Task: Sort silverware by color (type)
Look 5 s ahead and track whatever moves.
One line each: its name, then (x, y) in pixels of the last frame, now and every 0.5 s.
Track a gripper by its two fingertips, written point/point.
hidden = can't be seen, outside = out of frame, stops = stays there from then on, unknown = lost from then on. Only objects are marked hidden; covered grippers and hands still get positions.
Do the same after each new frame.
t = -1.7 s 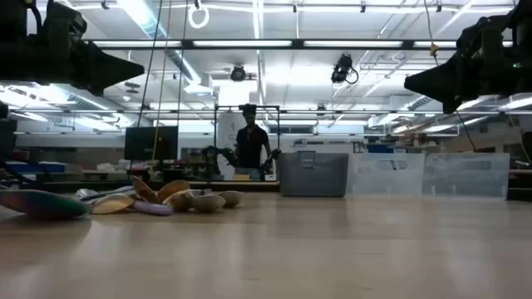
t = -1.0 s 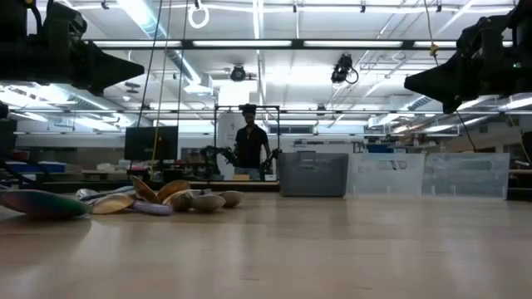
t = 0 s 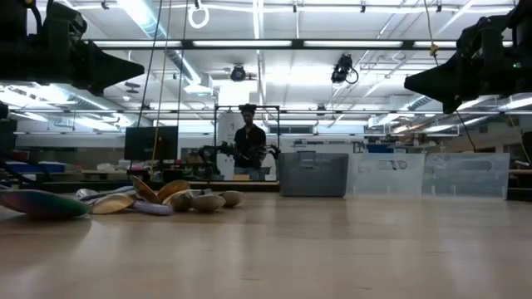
silver spoon with grey handle: (213, 198) (213, 198) (213, 198) (213, 198) (213, 198) (213, 198) (214, 198) (217, 197) (235, 197) (251, 184) (268, 150)
silver spoon with lavender handle: (201, 201) (201, 201) (201, 201) (201, 201) (201, 201) (201, 201) (201, 201) (205, 200) (213, 201) stops
silver spoon: (178, 200) (178, 200) (178, 200) (178, 200) (178, 200) (178, 200) (178, 200) (179, 200) (186, 200) (190, 200) (191, 200)
robot's left gripper: (143, 72)/(142, 71) (142, 57)/(141, 55) (136, 69)/(135, 67) (145, 70)/(144, 65) (147, 93)/(146, 88) (146, 95)/(144, 88) (150, 92)/(148, 83) (144, 82)/(141, 74) (140, 88)/(138, 80) stops
robot's right gripper: (404, 84)/(403, 87) (404, 64)/(403, 68) (409, 36)/(407, 43) (371, 44)/(370, 51) (298, 73)/(300, 78) (239, 94)/(245, 99) (212, 149)/(230, 152) (218, 191)/(235, 190) (225, 204)/(236, 204) (239, 199)/(243, 199) (246, 151)/(249, 151)

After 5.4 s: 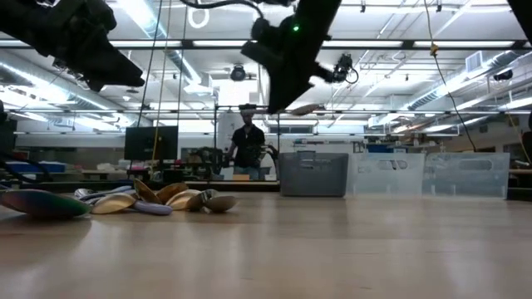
silver spoon with grey handle: (283, 110) (337, 102) (364, 115) (372, 140) (374, 155) (383, 169) (386, 181) (387, 190) stops
robot's left gripper: (143, 84)/(141, 75) (151, 88)/(149, 80) (150, 89)/(149, 81) (149, 91)/(148, 83) (149, 92)/(148, 83) (149, 91)/(148, 83) (150, 89)/(149, 81) (151, 88)/(149, 80) (153, 83)/(152, 75) stops
robot's right gripper: (274, 113)/(278, 113) (338, 97)/(341, 96) (360, 119)/(362, 118) (367, 143)/(369, 141) (367, 157)/(369, 156) (369, 174)/(374, 173) (360, 163)/(367, 162) (316, 119)/(324, 121) (281, 118)/(290, 121) (248, 137)/(260, 141) (207, 158)/(221, 161)

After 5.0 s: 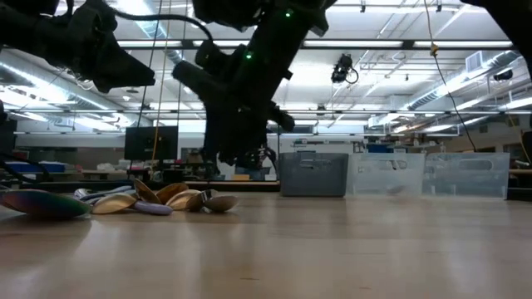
silver spoon with lavender handle: (213, 201) (215, 201) (241, 201) (262, 201) (281, 176) (278, 130) (278, 119) (277, 112) (274, 87) (284, 66) (301, 62)
silver spoon: (191, 200) (193, 200) (196, 200) (210, 201) stops
robot's right gripper: (207, 158)/(221, 161) (205, 190)/(221, 191) (225, 208)/(239, 208) (242, 212)/(247, 212) (264, 177)/(268, 177) (263, 129)/(267, 130) (262, 120)/(266, 122) (261, 120)/(265, 122) (259, 89)/(262, 91) (273, 68)/(276, 70) (290, 68)/(293, 70)

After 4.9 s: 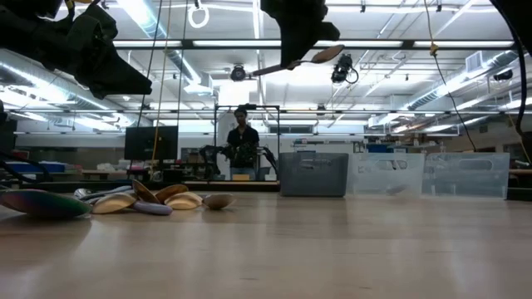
silver spoon with lavender handle: (298, 63) (310, 56) (331, 44) (338, 42) (344, 41) (376, 58) (392, 78) (385, 106) (377, 131) (373, 149) (374, 157)
robot's right gripper: (287, 67)/(290, 69) (298, 62)/(301, 64) (318, 51)/(321, 52) (330, 50)/(333, 52) (332, 48)/(335, 50) (367, 62)/(370, 62) (384, 84)/(387, 85) (372, 112)/(375, 112) (369, 132)/(372, 133) (368, 152)/(371, 152) (365, 156)/(367, 156)

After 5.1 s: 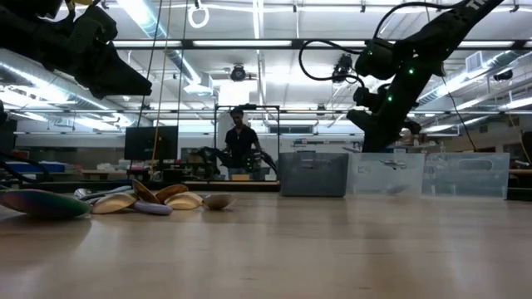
silver spoon with lavender handle: (374, 158) (380, 165) (380, 167) (379, 172) (373, 189) stops
robot's right gripper: (364, 157)/(367, 157) (369, 164)/(373, 164) (366, 164)/(370, 165) (366, 165)/(372, 166) (353, 151)/(360, 153) (328, 118)/(334, 121) (312, 90)/(319, 95) (303, 67)/(309, 73) (303, 52)/(310, 58) (304, 41)/(310, 47) (304, 29)/(309, 35)

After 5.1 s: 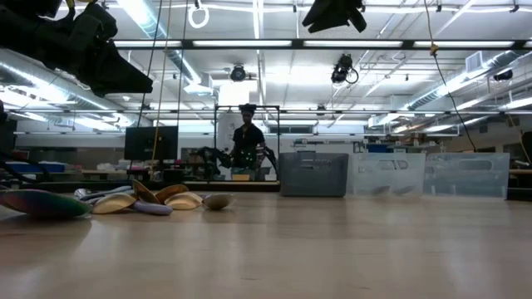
robot's right gripper: (303, 25)/(308, 32) (302, 11)/(307, 18) (300, 3)/(304, 11) (291, 15)/(296, 23) (275, 17)/(281, 26) (249, 33)/(256, 42) (228, 56)/(236, 64) (211, 88)/(221, 96) (200, 101)/(210, 107) (195, 123)/(206, 128) (200, 170)/(212, 170)

